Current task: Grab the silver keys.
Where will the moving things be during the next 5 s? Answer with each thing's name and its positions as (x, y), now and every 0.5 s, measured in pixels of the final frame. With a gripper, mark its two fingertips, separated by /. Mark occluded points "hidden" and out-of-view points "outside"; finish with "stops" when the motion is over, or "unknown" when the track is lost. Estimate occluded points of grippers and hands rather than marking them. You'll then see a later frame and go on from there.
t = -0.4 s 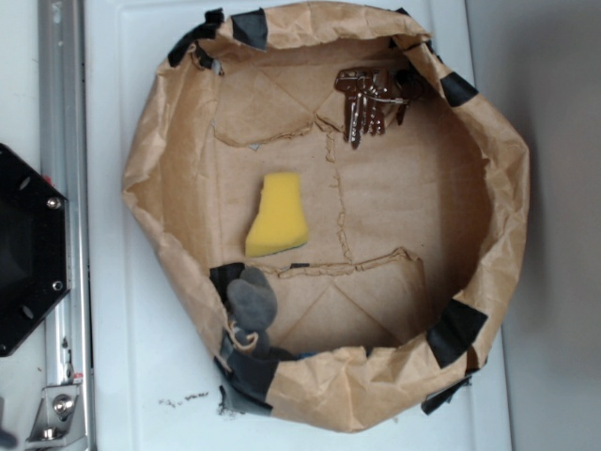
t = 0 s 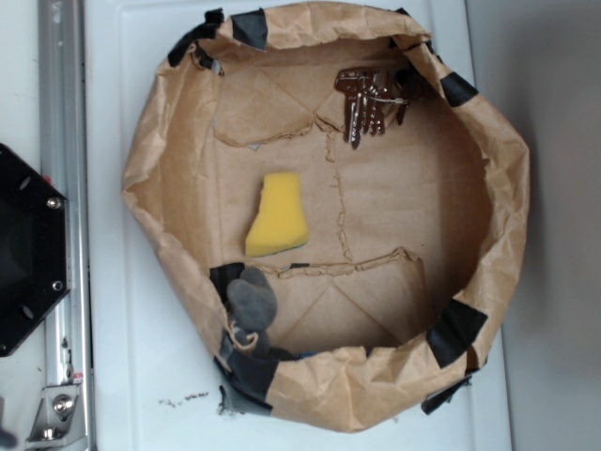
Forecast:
black robot gripper: outside outside (171, 188)/(171, 117) (208, 205)/(208, 135) (208, 206)/(208, 135) (296, 199)/(295, 132) (329, 188)/(325, 122) (355, 173)/(349, 109) (358, 148)/(349, 84) (365, 133)/(356, 69) (372, 132)/(363, 68)

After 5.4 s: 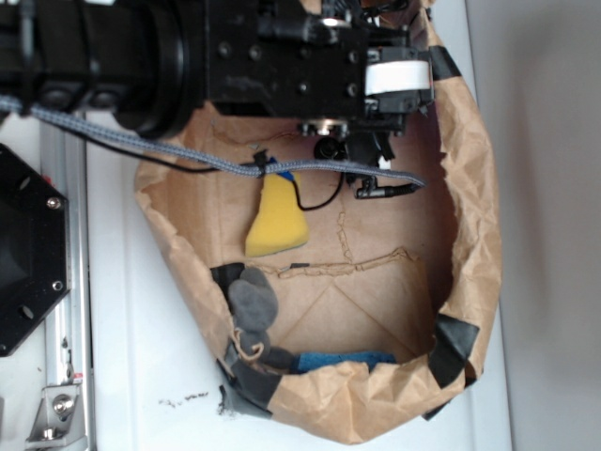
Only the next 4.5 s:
black robot gripper: (375, 132)/(365, 68) (378, 129)/(368, 71) (378, 124)/(371, 77) (373, 108)/(370, 91) (371, 104)/(369, 93) (347, 115)/(346, 104) (331, 203)/(329, 191) (331, 186)/(329, 174) (347, 151)/(345, 138) (356, 136)/(354, 123)

